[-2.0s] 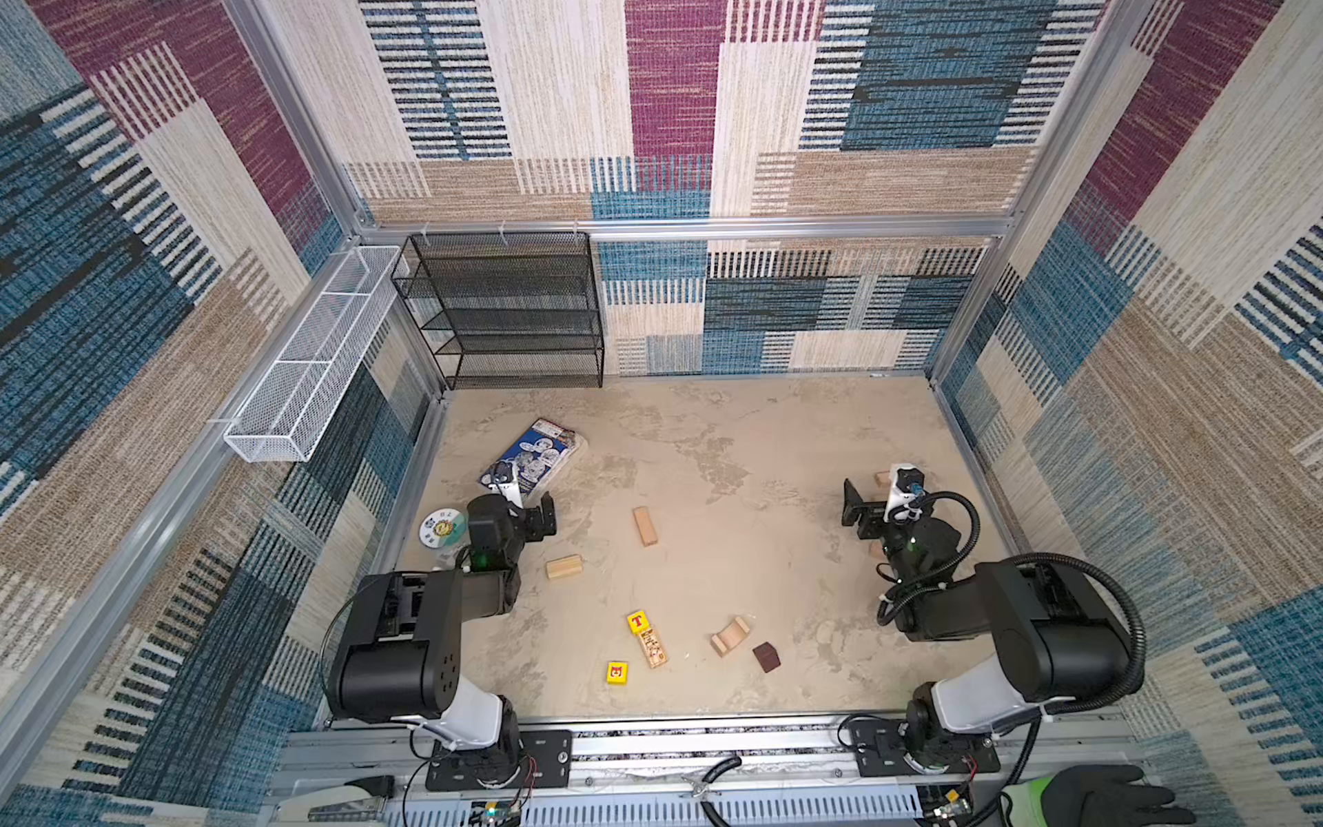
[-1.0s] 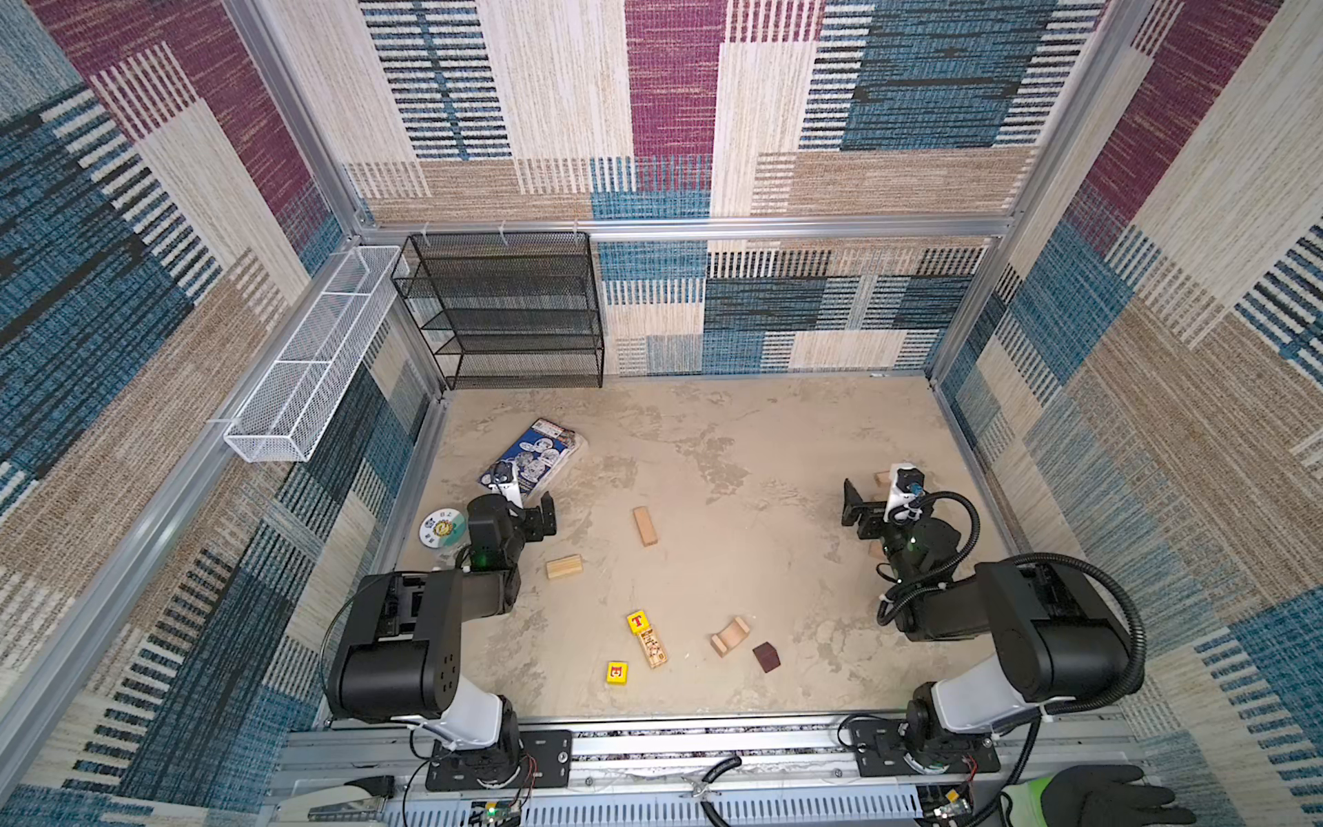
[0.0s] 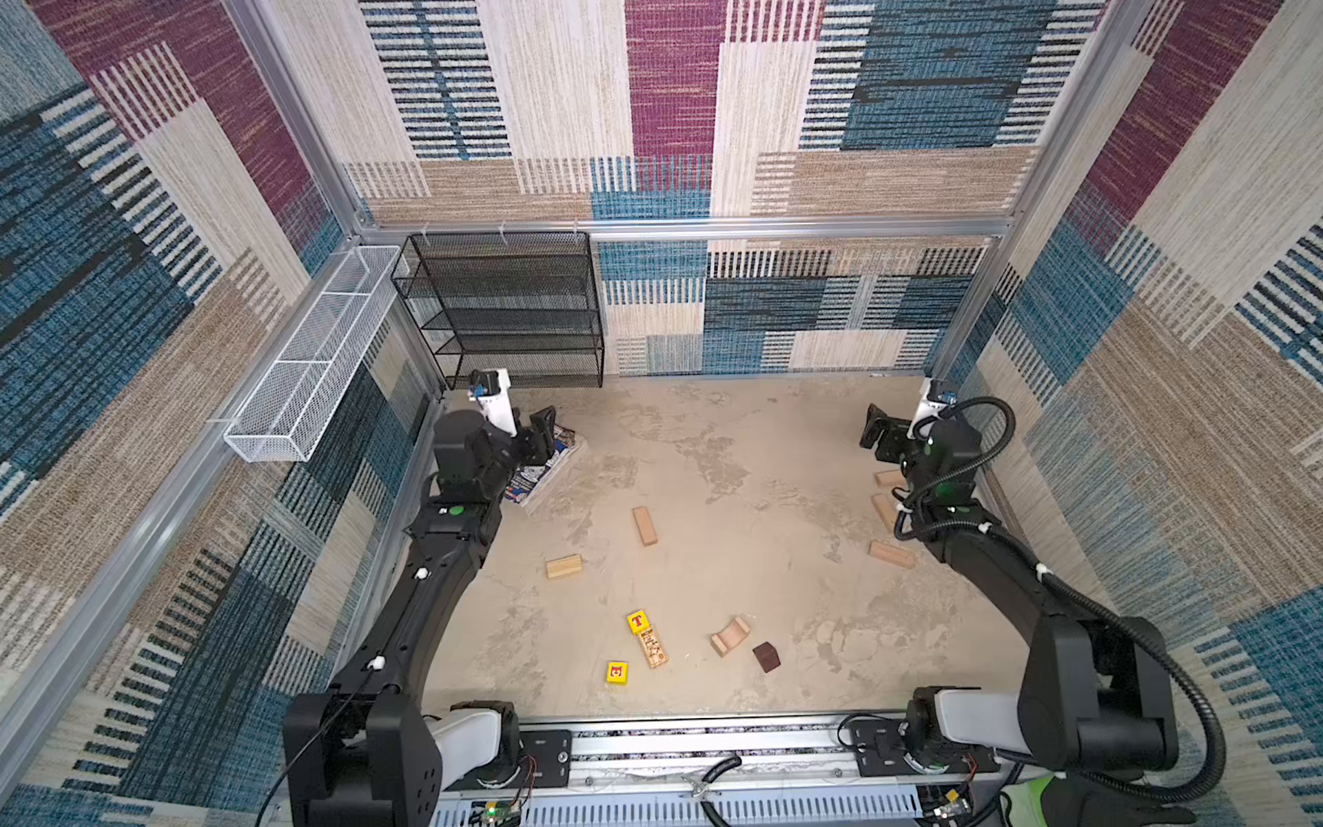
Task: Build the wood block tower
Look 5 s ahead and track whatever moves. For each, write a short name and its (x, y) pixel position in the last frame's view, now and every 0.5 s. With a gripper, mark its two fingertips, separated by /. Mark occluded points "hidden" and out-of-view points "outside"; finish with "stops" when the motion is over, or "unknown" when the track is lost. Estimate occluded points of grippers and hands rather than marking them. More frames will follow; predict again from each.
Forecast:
robot's left gripper: (519, 411)/(553, 410) (636, 404)/(671, 419) (606, 424)/(639, 436) (619, 427)/(658, 445) (652, 449)/(687, 469) (651, 455)/(686, 476) stops
robot's right gripper: (873, 407)/(928, 417) (863, 417)/(908, 435) (855, 469)/(884, 482) (856, 500)/(899, 521) (866, 542)/(914, 566) (869, 545)/(909, 566) (868, 546)/(910, 567) (865, 545)/(906, 563) (867, 546)/(908, 563) (866, 549)/(905, 563) (854, 533)/(892, 545)

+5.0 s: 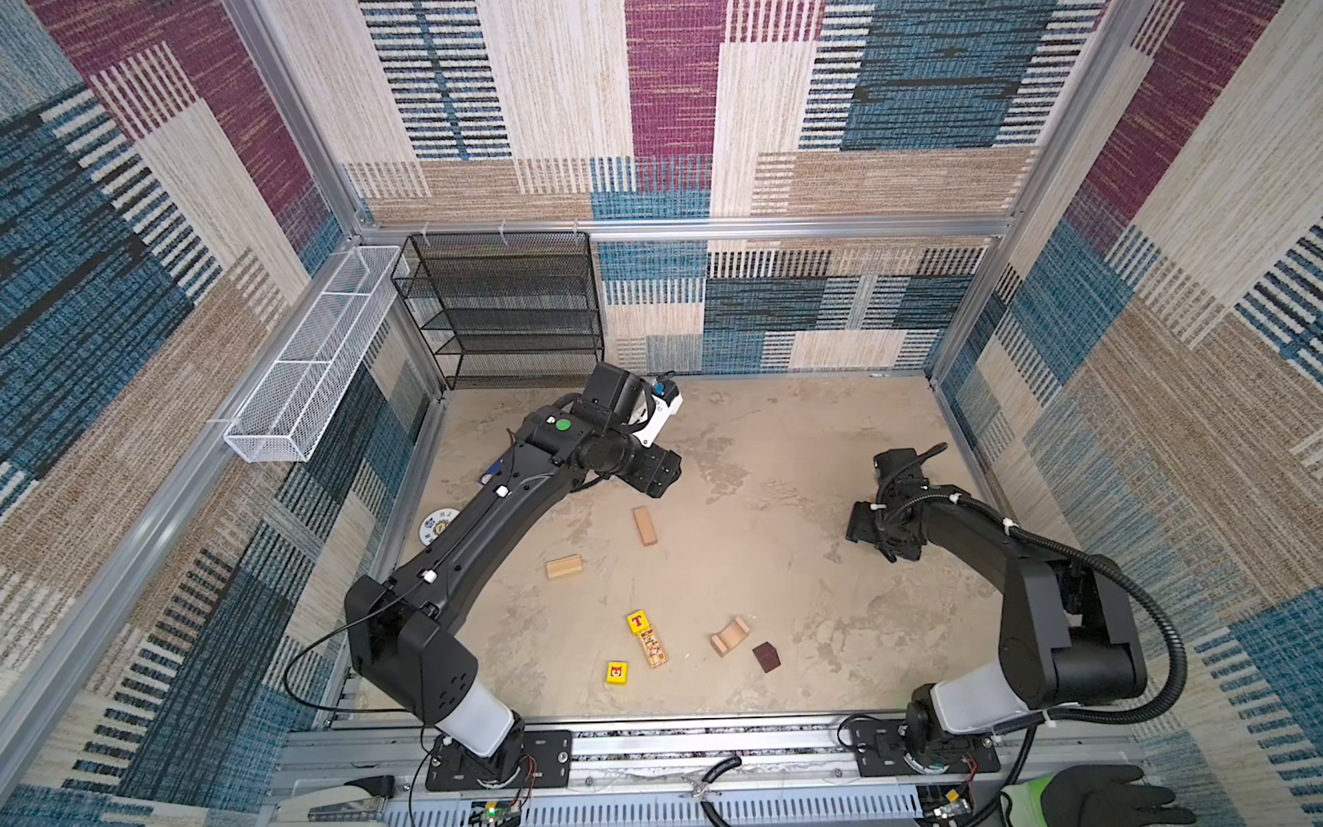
robot's left gripper: (642, 453)/(678, 475) (620, 443)/(657, 464) (611, 442)/(650, 463) (604, 440)/(643, 462) (605, 441)/(644, 462) (606, 441)/(644, 463) (606, 442)/(644, 464) (605, 442)/(644, 464) (590, 433)/(631, 454) stops
robot's right gripper: (854, 533)/(892, 545) (768, 476)/(804, 475) (706, 489)/(724, 463) (712, 534)/(715, 499) (711, 549)/(712, 515) (709, 555)/(710, 521) (712, 553)/(714, 518) (709, 542)/(714, 500) (696, 501)/(725, 492) (700, 520)/(724, 516) (699, 534)/(723, 531)

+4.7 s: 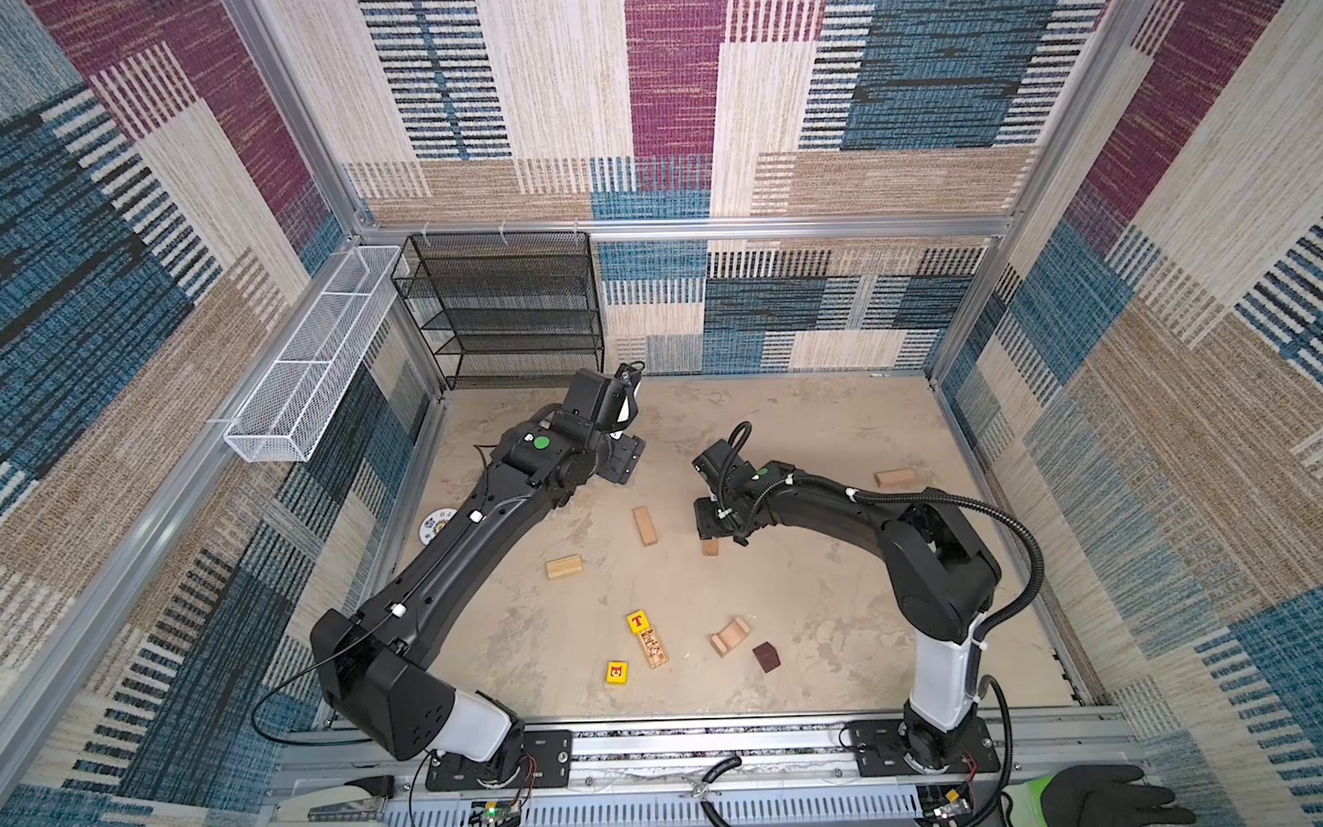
robot's left gripper: (586, 428)/(628, 449) (586, 428)/(628, 449) (586, 428)/(628, 449) (586, 428)/(628, 449) (586, 428)/(628, 449) (586, 428)/(628, 449) (589, 429)/(631, 450) (674, 430)/(709, 449) (744, 475)/(774, 499) (753, 497)/(780, 527) (750, 497)/(777, 530)
robot's right gripper: (699, 526)/(724, 523) (700, 534)/(721, 532) (701, 540)/(718, 538) (700, 541)/(717, 539) (698, 541)/(717, 539) (699, 541)/(718, 539) (706, 515)/(732, 513) (816, 468)/(850, 483) (858, 460)/(897, 475) (870, 468)/(909, 487) (868, 473)/(906, 492)

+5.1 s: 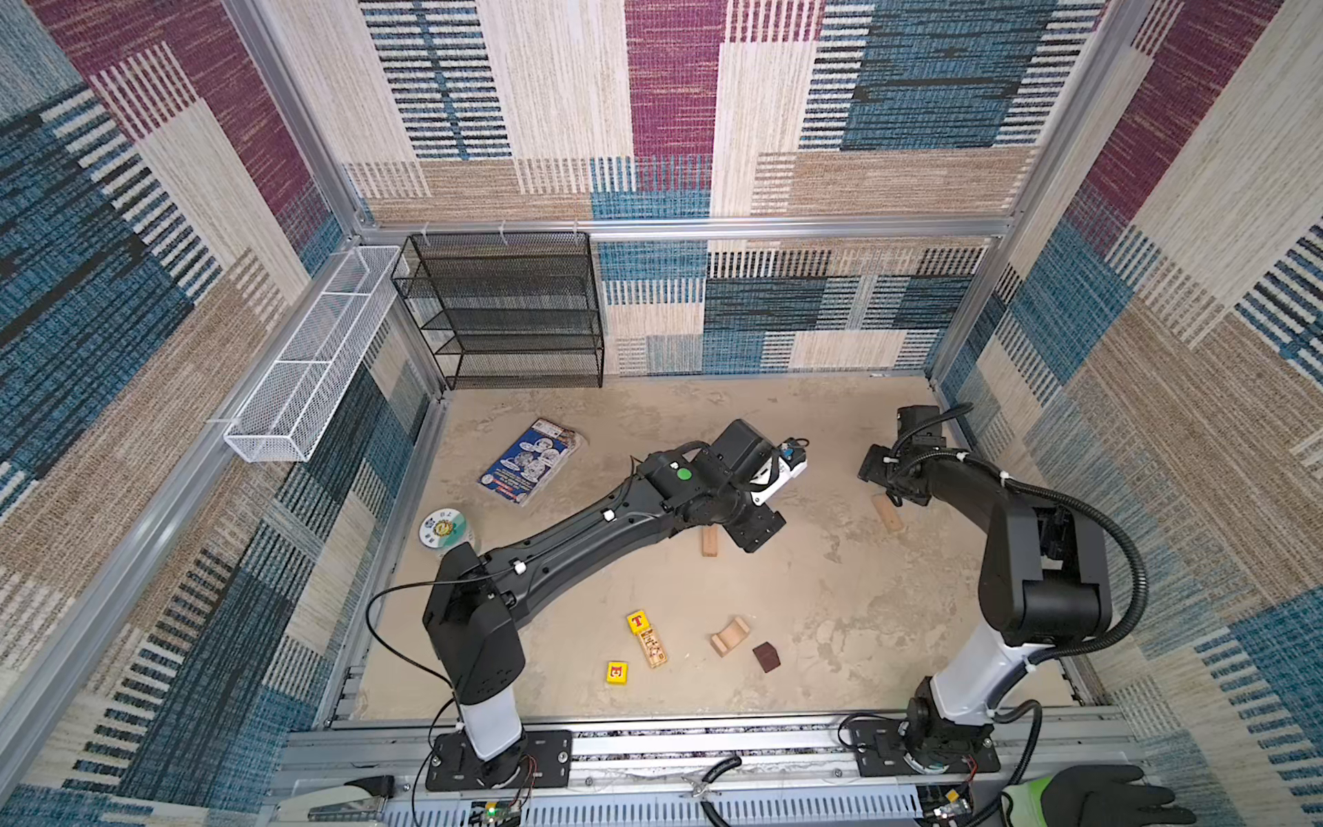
robot's left gripper: (749, 496)/(776, 529) (748, 494)/(776, 526) (744, 493)/(773, 525) (745, 494)/(774, 527) (743, 494)/(772, 527) (738, 493)/(766, 526) (729, 485)/(759, 518) (703, 464)/(737, 490) (659, 506)/(691, 515) (674, 536)/(699, 541) (677, 520)/(699, 522)
robot's right gripper: (869, 469)/(907, 486) (881, 453)/(910, 468) (881, 460)/(908, 477) (881, 465)/(905, 481) (881, 470)/(902, 484) (887, 480)/(897, 486) (882, 483)/(893, 488) (855, 454)/(866, 459) (763, 527)/(774, 530) (747, 541)/(758, 544) (737, 537)/(760, 541)

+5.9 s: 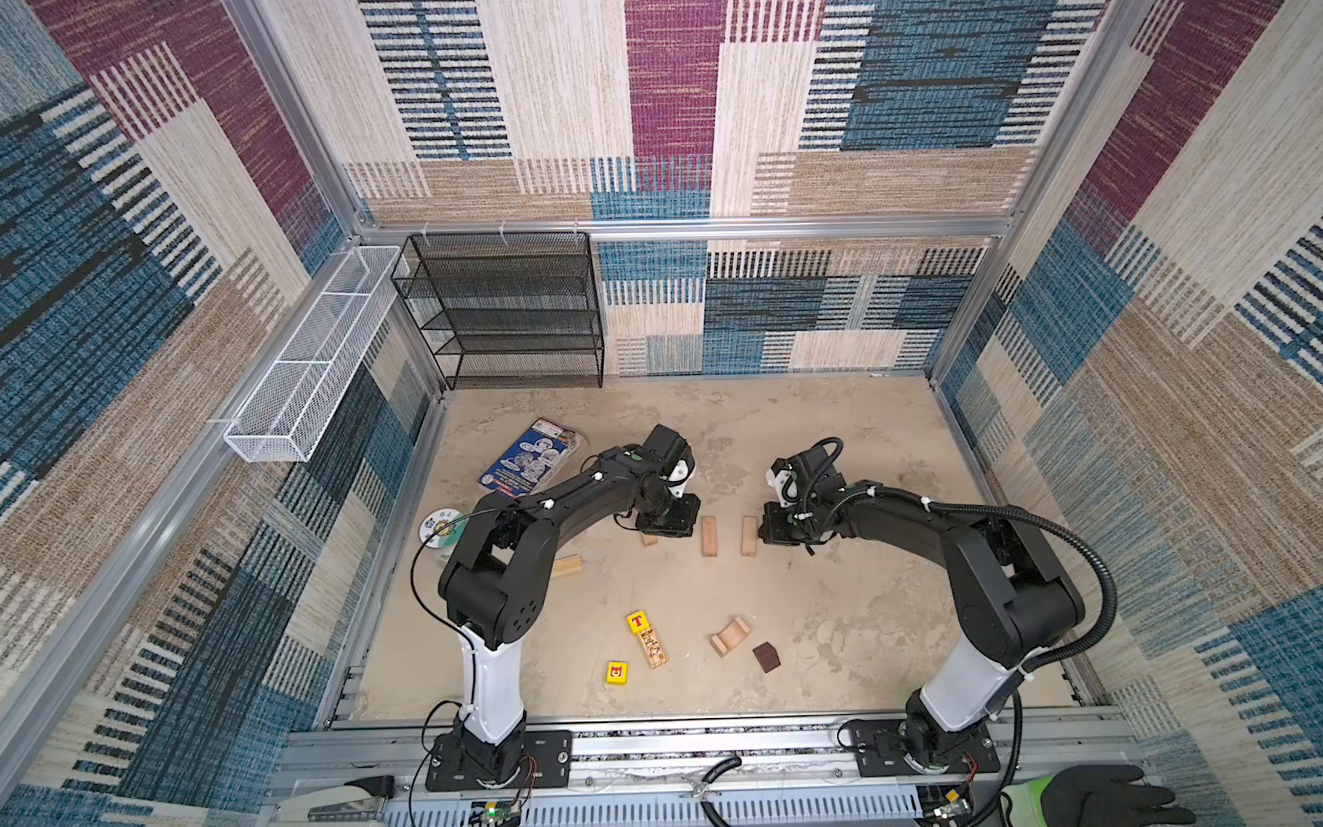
plain wooden block: (748, 535) (740, 535) (733, 534) (730, 533) stops
robot's right gripper: (760, 533)/(761, 533) (750, 540)/(755, 540) (742, 538)/(748, 539) (740, 535)/(741, 535) (737, 533)/(737, 533) (734, 535)/(735, 535) (733, 536)/(733, 536) (731, 535)/(732, 535) (732, 506)/(735, 506) (725, 497)/(727, 497) (721, 508)/(722, 508)

